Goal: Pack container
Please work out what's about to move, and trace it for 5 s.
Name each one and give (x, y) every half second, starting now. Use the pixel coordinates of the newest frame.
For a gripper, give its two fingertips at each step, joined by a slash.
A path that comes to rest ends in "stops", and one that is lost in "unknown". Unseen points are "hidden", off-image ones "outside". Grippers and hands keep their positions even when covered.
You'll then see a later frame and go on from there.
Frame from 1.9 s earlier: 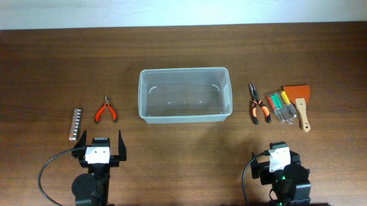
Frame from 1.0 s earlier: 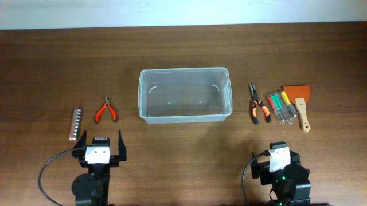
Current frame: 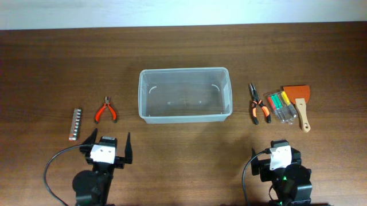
orange scraper with wooden handle: (299, 104) (299, 104) (299, 104) (299, 104) (299, 104) (299, 104) (299, 104) (299, 104) (300, 103) (300, 102) (264, 94)
robot's left gripper: (97, 130)/(127, 134) (97, 130)/(127, 134) (70, 96)/(105, 97) (79, 95)/(110, 97) (89, 104)/(117, 107) stops
robot's right gripper: (254, 150)/(282, 144) (249, 146)/(278, 137) (256, 124)/(288, 114) (290, 91)/(322, 94) (311, 95)/(339, 102) (294, 102)/(315, 105) (297, 100)/(318, 103) (292, 108)/(309, 110) (294, 104)/(306, 106) (295, 105)/(303, 106) (292, 106)/(297, 107)

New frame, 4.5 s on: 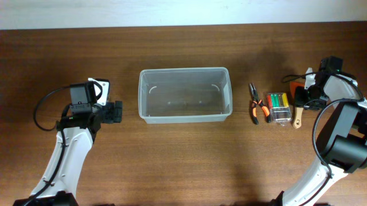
orange scraper with wooden handle: (300, 102) (264, 94) (228, 87) (192, 79) (193, 84) (195, 88) stops
clear case of coloured screwdrivers: (279, 108) hidden hidden hidden hidden (278, 108) (278, 108) (278, 108) (279, 109) (281, 111) (269, 90)
robot's right gripper: (295, 105)/(303, 106) (292, 106)/(297, 107) (293, 73)/(299, 73) (194, 83)/(197, 78) (196, 90)/(196, 85) (197, 95)/(206, 72) (281, 65)/(309, 70) (271, 91)/(295, 93) (269, 106)/(290, 107) (271, 108)/(289, 109) (267, 88)/(282, 89)

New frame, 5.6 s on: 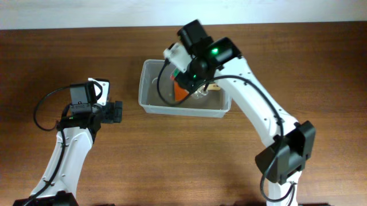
clear case of coloured screwdrivers: (189, 84) (195, 89) (200, 95) (199, 97) stops
orange and black long-nose pliers: hidden hidden (258, 105) (258, 105) (258, 105) (258, 105) (258, 105) (259, 101) (260, 92) (262, 82) (237, 54)
robot's right gripper: (182, 84)/(191, 72) (202, 100)/(205, 89) (195, 84)/(204, 65) (205, 73)/(216, 58) (273, 73)/(291, 77) (252, 103)/(268, 105) (257, 89)/(274, 90) (263, 104)/(281, 105) (259, 117)/(274, 117) (266, 114)/(267, 114) (250, 60)/(250, 60)

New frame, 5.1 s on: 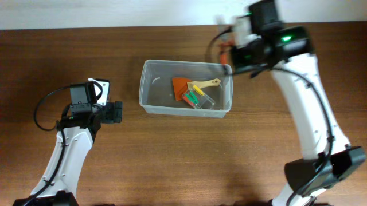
orange and black long-nose pliers: (229, 47) (197, 67) (171, 83) (172, 79) stops
robot's left gripper: (89, 105)/(117, 107) (89, 105)/(117, 107) (89, 105)/(117, 107) (89, 105)/(117, 107) (89, 105)/(117, 107) (89, 105)/(117, 107) (97, 101)/(124, 104) (94, 112)/(121, 113) (99, 115)/(125, 112) (105, 116)/(126, 110) (113, 119)/(127, 112)
robot's right gripper: (233, 58)/(234, 58) (176, 84)/(176, 84) (185, 77)/(185, 77) (176, 83)/(184, 59) (247, 29)/(277, 18) (293, 35)/(322, 43) stops

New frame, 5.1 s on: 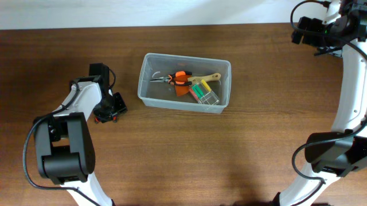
small red cutting pliers: (106, 110) hidden hidden hidden (166, 90) stops
rail of metal sockets: hidden hidden hidden hidden (75, 124) (75, 124) (75, 124) (75, 124) (75, 124) (75, 124) (79, 104)
robot's left gripper: (114, 119)/(125, 113) (113, 113)/(117, 112) (115, 112)/(116, 112) (121, 46)/(122, 46) (166, 85)/(167, 86) (150, 71)/(161, 83) (64, 90)/(90, 91) (65, 127)/(88, 125) (70, 123)/(88, 123) (75, 123)/(83, 123) (67, 102)/(70, 103)

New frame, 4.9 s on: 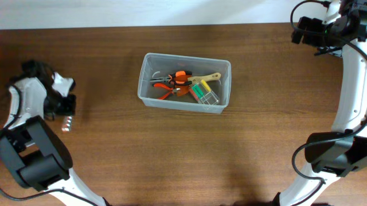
rail of metal sockets: (69, 115) (122, 59) (178, 98) (179, 100) stops
robot's left gripper: (72, 114)/(74, 114) (127, 60)/(129, 62) (183, 92)/(183, 95) (183, 58)/(191, 81) (47, 22)/(84, 32) (18, 56)/(53, 53) stops
robot's right gripper: (293, 35)/(322, 44) (293, 35)/(322, 44) (293, 35)/(322, 44) (293, 35)/(322, 44) (293, 35)/(322, 44) (264, 33)/(294, 37) (314, 56)/outside (284, 131)/(321, 134) (263, 147)/(293, 148) stops

